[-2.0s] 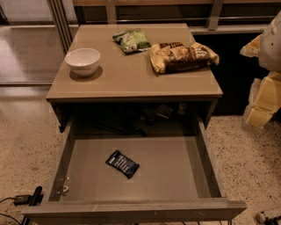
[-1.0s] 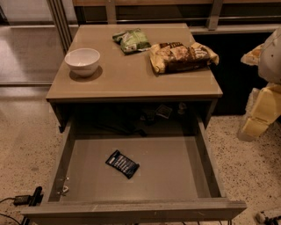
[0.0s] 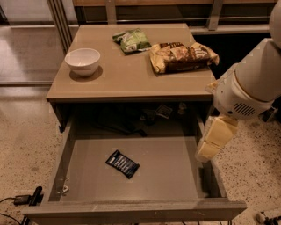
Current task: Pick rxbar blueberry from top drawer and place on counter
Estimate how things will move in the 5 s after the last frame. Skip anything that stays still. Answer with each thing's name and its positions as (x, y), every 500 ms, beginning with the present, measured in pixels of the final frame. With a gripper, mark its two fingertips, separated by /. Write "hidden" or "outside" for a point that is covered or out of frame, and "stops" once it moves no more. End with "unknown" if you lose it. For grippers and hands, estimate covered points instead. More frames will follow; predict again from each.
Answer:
robot gripper with yellow fingers: (201, 158)/(206, 89) (182, 160)/(186, 94) (164, 160)/(169, 100) (152, 166)/(162, 110) (138, 174)/(149, 119) (125, 181)/(140, 127) (125, 183)/(140, 129) (122, 187)/(139, 135) (119, 192)/(140, 142) (120, 195)/(141, 147) (112, 195)/(131, 148)

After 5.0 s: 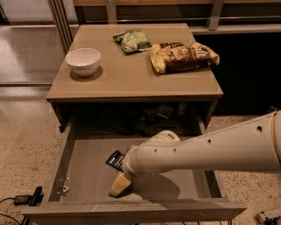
dark blue rxbar blueberry bar: (122, 164) (122, 164) (122, 165) (122, 165) (121, 173) (123, 171) (124, 162) (128, 151) (133, 140) (131, 136) (126, 125)
robot gripper with yellow fingers: (112, 195)/(131, 148) (111, 192)/(128, 150) (111, 189)/(126, 152) (111, 186)/(124, 155) (114, 179)/(119, 167) (115, 176)/(120, 164) (115, 168)/(122, 150) (119, 157)/(126, 139) (123, 147)/(130, 127) (122, 143)/(128, 123) (116, 132)/(122, 113)

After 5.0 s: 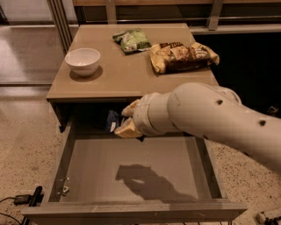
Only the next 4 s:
dark blue rxbar blueberry bar: (126, 125) (108, 97) (95, 75) (123, 67) (132, 64) (131, 67) (133, 69) (136, 71) (136, 74)
robot gripper with yellow fingers: (116, 132)/(122, 113) (99, 104)/(102, 85) (86, 81)/(90, 63) (115, 71)/(120, 56) (125, 67)/(131, 53) (123, 70)/(129, 56) (126, 72)/(131, 58) (128, 74)/(133, 61) (129, 78)/(134, 65)

